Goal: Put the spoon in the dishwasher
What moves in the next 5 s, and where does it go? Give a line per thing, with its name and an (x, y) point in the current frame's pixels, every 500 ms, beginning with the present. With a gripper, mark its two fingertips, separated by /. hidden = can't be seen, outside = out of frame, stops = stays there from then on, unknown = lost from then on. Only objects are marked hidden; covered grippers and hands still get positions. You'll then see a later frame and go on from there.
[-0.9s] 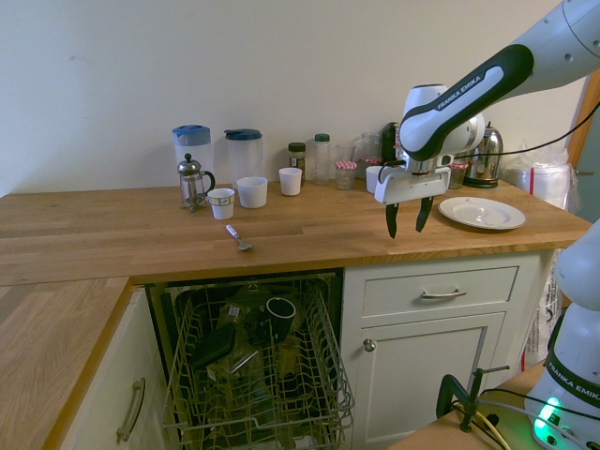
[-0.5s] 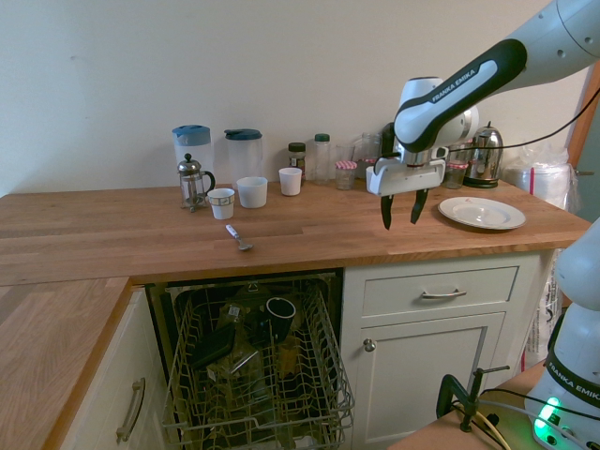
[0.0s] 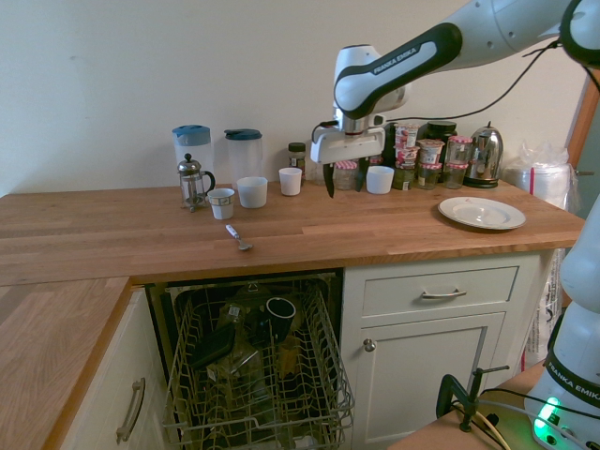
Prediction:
metal spoon with white patterned handle: (238, 238) (238, 238) (238, 238) (238, 238) (238, 238) (238, 238) (238, 238) (238, 238) (241, 238) (242, 236) (239, 223)
robot gripper with black fingers: (332, 198)/(358, 192) (273, 210)/(299, 204) (240, 226)/(266, 220) (222, 235)/(251, 230) (223, 239)/(252, 234) (225, 242)/(253, 237) (227, 243)/(252, 238) (235, 243)/(250, 240) (239, 244)/(244, 243) (240, 240)/(244, 240) (238, 229)/(242, 229)

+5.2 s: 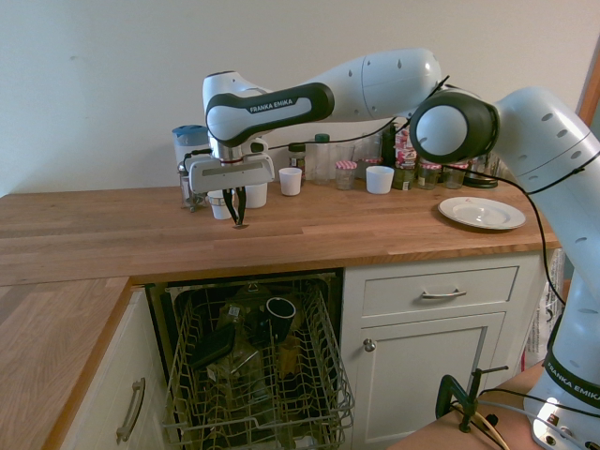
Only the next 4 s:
metal spoon with white patterned handle: (237, 217) (236, 223) (257, 246) (262, 289) (270, 330) (290, 352) (305, 369) (313, 380) (322, 397)
robot gripper with black fingers: (237, 224)/(241, 224) (236, 230)/(240, 229) (255, 252)/(261, 251) (260, 298)/(267, 297) (267, 340)/(275, 339) (288, 361)/(295, 360) (302, 375)/(309, 374) (304, 380)/(315, 379) (292, 379)/(315, 376)

